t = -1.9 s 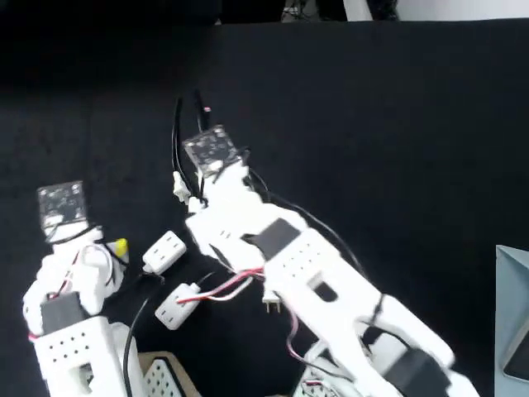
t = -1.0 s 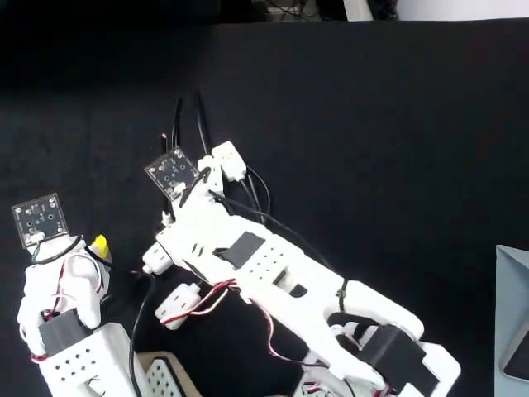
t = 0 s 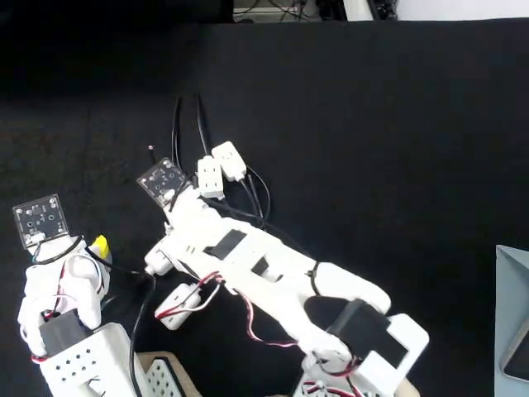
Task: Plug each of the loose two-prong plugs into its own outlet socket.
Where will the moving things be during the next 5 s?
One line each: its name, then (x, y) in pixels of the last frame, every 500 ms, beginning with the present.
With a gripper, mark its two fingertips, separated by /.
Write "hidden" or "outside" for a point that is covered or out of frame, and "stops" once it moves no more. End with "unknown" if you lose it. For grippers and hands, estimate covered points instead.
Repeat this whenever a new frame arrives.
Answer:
white two-prong plug with black cord: (169, 232) hidden hidden hidden (174, 237) (179, 238) (181, 240) (182, 240) (183, 238) hidden hidden
white outlet socket: (165, 253) (170, 256) (174, 259) (173, 258) (170, 256) (173, 257) (176, 258) (178, 258) (176, 246) (168, 197) (160, 149)
left gripper: (103, 236)/(86, 237) (108, 237)/(92, 237) (114, 237)/(98, 237) (115, 237)/(98, 237) (115, 237)/(98, 237) (116, 237)/(100, 236) (139, 239)/(118, 236) (173, 247)/(148, 239) (184, 258)/(165, 245) (177, 210)/(158, 200) (170, 163)/(151, 155)
right gripper: (164, 236)/(177, 227) (170, 238)/(182, 229) (175, 241)/(188, 232) (174, 238)/(186, 229) (169, 239)/(183, 230) (178, 240)/(197, 227) (229, 238)/(252, 225) (291, 234)/(316, 225) stops

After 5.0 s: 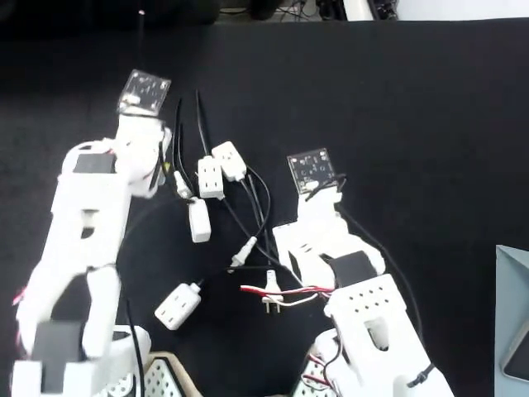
white two-prong plug with black cord: hidden hidden hidden (227, 94) (232, 99) (239, 108) (245, 114) (245, 114) (245, 114) (241, 117) (238, 118)
white outlet socket: (160, 149) hidden hidden (213, 108) (216, 108) (220, 110) (223, 111) (223, 111) (223, 111) (218, 114) (216, 117)
white two-prong plug with black cord: (182, 187) (182, 187) (182, 187) (182, 187) (182, 187) (182, 187) (182, 187) (183, 189) (178, 190) (170, 207) (165, 229)
white outlet socket: (199, 219) (199, 219) (199, 219) (199, 219) (199, 219) (199, 219) (199, 219) (199, 219) (190, 223) (172, 245) (162, 268)
left gripper: (170, 163)/(151, 155) (188, 122)/(170, 115) (194, 100)/(172, 94) (193, 91)/(163, 86) (192, 115)/(155, 109) (190, 160)/(148, 153) (189, 199)/(144, 193) (193, 174)/(146, 184) (196, 176)/(176, 203) (186, 200)/(165, 217) (184, 221)/(160, 231)

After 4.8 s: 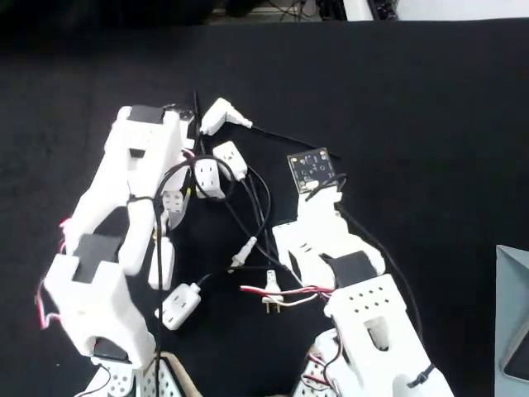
white two-prong plug with black cord: (161, 224) (171, 236) (177, 243) (177, 243) (177, 243) (176, 244) (174, 246) (176, 249) (176, 253) stops
white outlet socket: (161, 264) (164, 274) (166, 280) (166, 280) (166, 280) (166, 280) (166, 280) (167, 282) (166, 285) (164, 287) (164, 290)
left gripper: (180, 220)/(155, 234) (189, 223)/(169, 227) (177, 227)/(160, 226) (132, 228)/(116, 231) (105, 226)/(90, 230) stops
right gripper: (293, 237)/(317, 227) (293, 237)/(317, 227) (276, 238)/(300, 228) (233, 239)/(255, 226) (191, 237)/(212, 222) (176, 249)/(197, 235) (168, 253)/(188, 241) (169, 255)/(186, 244) (169, 256)/(186, 245) (169, 256)/(187, 246) (183, 242)/(203, 230)

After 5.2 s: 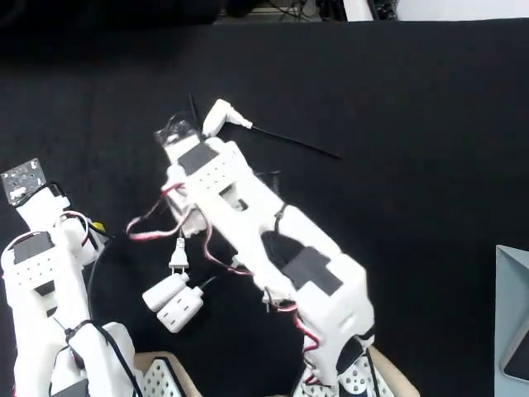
white two-prong plug with black cord: (179, 256) (177, 257) (175, 259) (172, 262) (176, 266) (195, 250) (196, 234) (192, 220) (189, 211) hidden hidden
white outlet socket: (164, 292) (164, 292) (164, 292) (162, 294) (167, 302) stops
white outlet socket: (180, 309) (180, 309) (180, 309) (180, 309) (186, 316) stops
left gripper: (105, 226)/(90, 230) (105, 226)/(90, 230) (104, 226)/(89, 230) (104, 226)/(89, 230) (104, 226)/(89, 230) (103, 225)/(89, 229) (108, 226)/(93, 230) (114, 227)/(99, 230) (120, 228)/(104, 231) (125, 228)/(109, 230) (128, 227)/(112, 230)
right gripper: (192, 233)/(213, 220) (180, 248)/(201, 234) (168, 263)/(189, 249) (163, 267)/(182, 256) (167, 269)/(183, 261) (186, 252)/(202, 244) (189, 239)/(204, 230) (187, 227)/(200, 218) (188, 221)/(201, 212) (195, 223)/(208, 214) (201, 226)/(214, 216)

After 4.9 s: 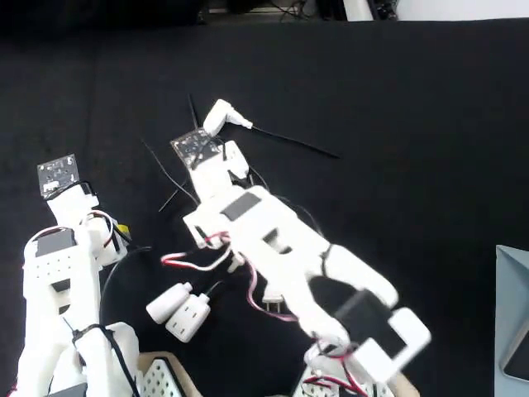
white two-prong plug with black cord: hidden hidden hidden hidden (213, 209) (211, 224) (216, 223) (240, 200) (246, 194) stops
white outlet socket: (168, 304) (168, 304) (168, 304) (168, 304) (168, 304) (168, 304) (168, 304) (168, 304) (167, 299) (165, 292) (164, 286)
left gripper: (128, 227)/(112, 230) (128, 227)/(112, 230) (128, 227)/(112, 230) (140, 214)/(123, 216) (162, 196)/(141, 196) (197, 194)/(161, 191) (196, 198)/(155, 195) (173, 227)/(140, 224) (169, 251)/(142, 245) (170, 273)/(150, 262) (171, 294)/(157, 280)
right gripper: (200, 225)/(213, 216) (205, 228)/(218, 219) (208, 230)/(221, 221) (208, 224)/(222, 216) (208, 218)/(222, 209) (204, 230)/(220, 219) (209, 230)/(224, 220) (233, 207)/(247, 200) (238, 202)/(253, 195) stops

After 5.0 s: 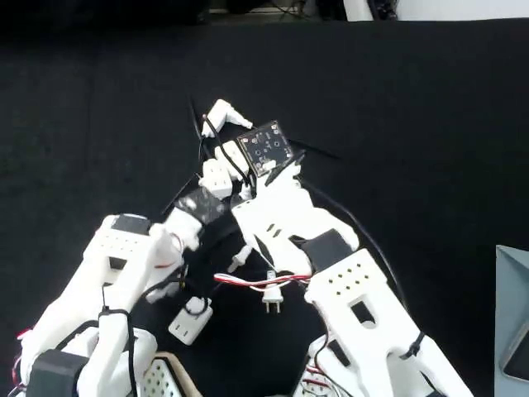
white two-prong plug with black cord: (246, 194) (246, 194) (246, 194) (246, 194) (246, 194) (246, 194) (246, 194) (242, 198) (221, 209) (185, 214) hidden
white outlet socket: (164, 286) (171, 258) (169, 241) (165, 236) (164, 234) (167, 224) (180, 223) (184, 223) (182, 223) (182, 223) hidden
left gripper: (171, 294)/(157, 280) (185, 257)/(169, 245) (183, 234)/(166, 225) (176, 234)/(159, 223) (173, 242)/(157, 226) (170, 240)/(157, 222) (189, 244)/(172, 222) (177, 233)/(157, 220) (128, 206)/(111, 203) (100, 206)/(85, 211) (86, 211)/(72, 218)
right gripper: (238, 202)/(253, 195) (238, 202)/(253, 195) (238, 202)/(253, 195) (238, 202)/(253, 195) (238, 202)/(253, 195) (238, 202)/(253, 195) (238, 202)/(253, 195) (235, 206)/(250, 199) (215, 216)/(228, 207) (177, 221)/(189, 210) (164, 219)/(176, 208)

